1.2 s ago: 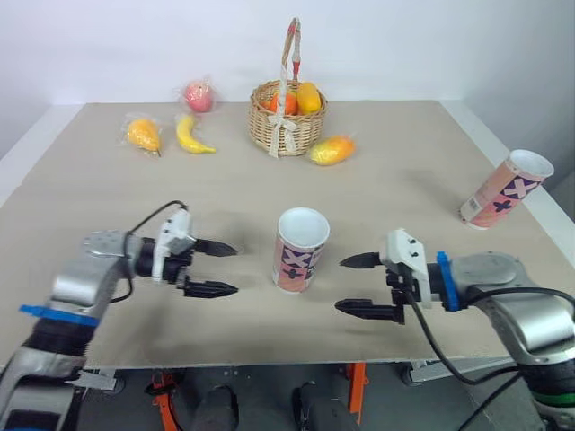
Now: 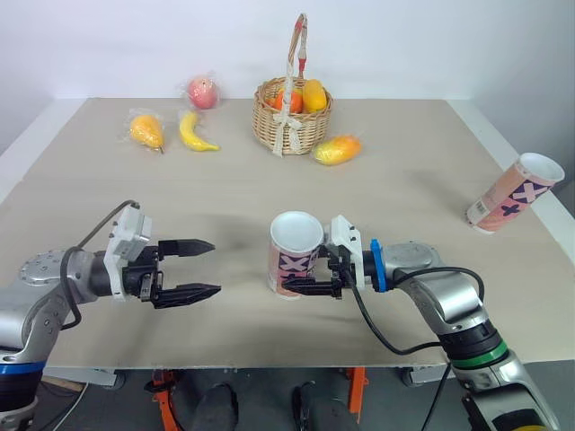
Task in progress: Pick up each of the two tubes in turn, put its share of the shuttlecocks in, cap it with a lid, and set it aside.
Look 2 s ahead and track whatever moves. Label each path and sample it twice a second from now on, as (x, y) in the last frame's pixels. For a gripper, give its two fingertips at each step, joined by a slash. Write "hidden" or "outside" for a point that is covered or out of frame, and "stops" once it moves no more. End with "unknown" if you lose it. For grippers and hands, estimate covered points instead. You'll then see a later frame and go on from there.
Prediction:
pink shuttlecock tube with white lid: (294, 253) (354, 224) (443, 187) stops
left gripper: (216, 247)/(222, 287) (247, 227)/(255, 266) (291, 191)/(303, 228) (287, 185)/(301, 221) (267, 193)/(286, 223)
right gripper: (287, 251)/(281, 284) (345, 223)/(335, 246) (433, 188)/(413, 205) (438, 207)/(408, 226) (448, 241)/(418, 257)

